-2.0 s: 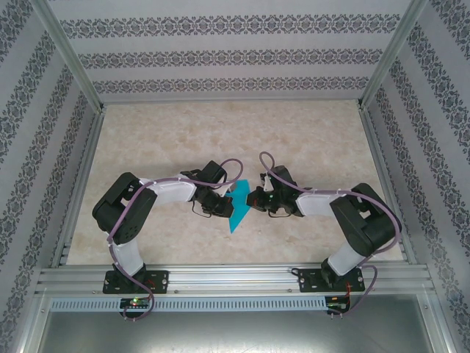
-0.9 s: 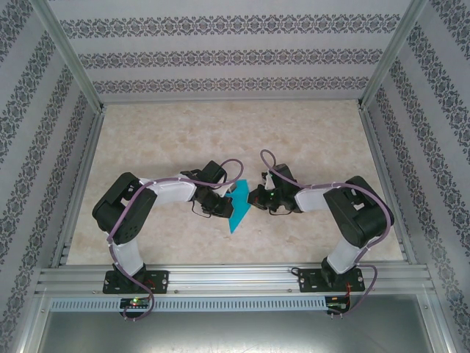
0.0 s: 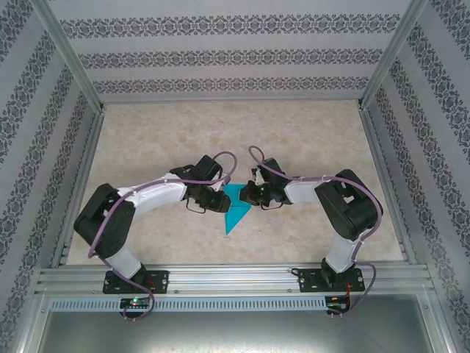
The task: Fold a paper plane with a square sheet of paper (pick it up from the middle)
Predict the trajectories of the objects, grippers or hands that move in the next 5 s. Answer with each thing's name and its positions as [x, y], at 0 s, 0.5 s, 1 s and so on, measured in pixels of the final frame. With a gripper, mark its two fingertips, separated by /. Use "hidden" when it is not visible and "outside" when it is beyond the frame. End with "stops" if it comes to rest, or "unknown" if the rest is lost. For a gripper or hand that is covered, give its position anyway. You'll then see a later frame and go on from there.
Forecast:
robot's left gripper: [221, 207]/[228, 209] [236, 209]/[238, 209] [230, 212]/[231, 212] [227, 213]/[228, 213] [223, 213]/[224, 213] [211, 202]/[212, 202] [204, 204]/[210, 205] [212, 211]/[220, 213] [215, 210]/[225, 213] [216, 211]/[224, 213] [213, 212]/[221, 214]
robot's right gripper: [240, 199]/[241, 199] [240, 199]/[241, 200] [250, 195]/[255, 198] [240, 207]/[247, 210] [231, 208]/[235, 210] [227, 202]/[227, 202] [220, 195]/[224, 198] [229, 186]/[234, 189] stops

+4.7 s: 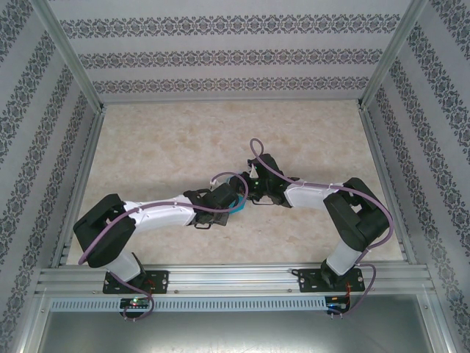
robot's left gripper: [215, 211]/[223, 213] [213, 213]/[220, 216] [213, 213]/[218, 214] [213, 211]/[218, 213] [213, 211]/[218, 213] [213, 212]/[216, 213] [216, 214]/[217, 214] [217, 216]/[218, 216] [219, 216]/[220, 216] [221, 218]/[222, 218] [223, 218]/[224, 218]
robot's right gripper: [228, 186]/[233, 190] [227, 184]/[231, 187] [227, 185]/[231, 188] [227, 186]/[231, 189] [227, 186]/[231, 189] [227, 186]/[231, 189] [228, 185]/[233, 188] [239, 182]/[245, 185] [229, 201]/[231, 201] [221, 198]/[222, 199] [226, 199]/[228, 200]

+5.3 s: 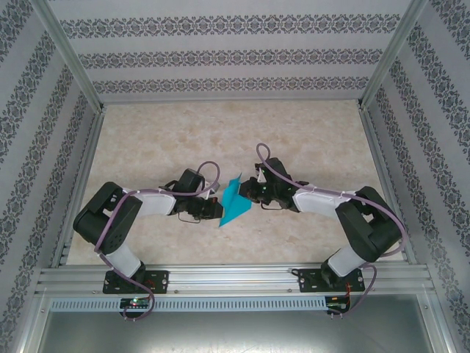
robot's right gripper: [239, 193]/[240, 193] [240, 201]/[240, 201] [240, 201]/[241, 201] [235, 203]/[236, 203] [236, 205]/[236, 205] [236, 205]/[236, 205] [236, 205]/[236, 205] [235, 204]/[236, 205] [240, 199]/[242, 200] [235, 200]/[237, 201] [233, 200]/[234, 200]

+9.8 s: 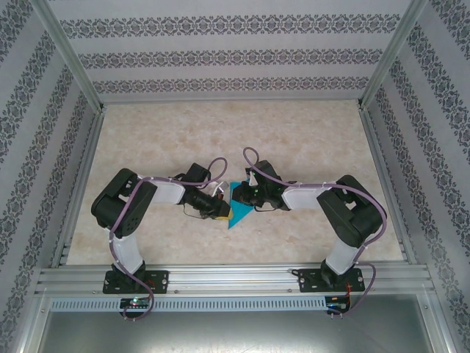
robot's left gripper: [232, 217]/[232, 217] [231, 218]/[232, 217] [231, 218]/[232, 217] [229, 219]/[229, 219] [228, 220]/[229, 219] [226, 221]/[228, 220] [226, 223]/[227, 223] [221, 220]/[223, 220] [231, 220]/[233, 220] [231, 222]/[232, 222] [229, 226]/[230, 226]

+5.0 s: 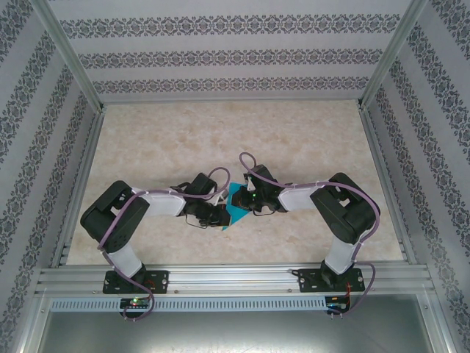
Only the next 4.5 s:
robot's left gripper: [229, 226]/[230, 226] [228, 229]/[228, 229] [221, 236]/[222, 236] [228, 218]/[229, 217] [229, 219]/[230, 219] [226, 219]/[227, 219] stops
robot's right gripper: [233, 203]/[234, 203] [232, 204]/[234, 204] [232, 204]/[233, 205] [231, 203]/[233, 204] [231, 203]/[233, 204] [234, 195]/[236, 196] [229, 206]/[230, 206] [231, 201]/[232, 202] [240, 191]/[241, 191] [249, 181]/[250, 182]

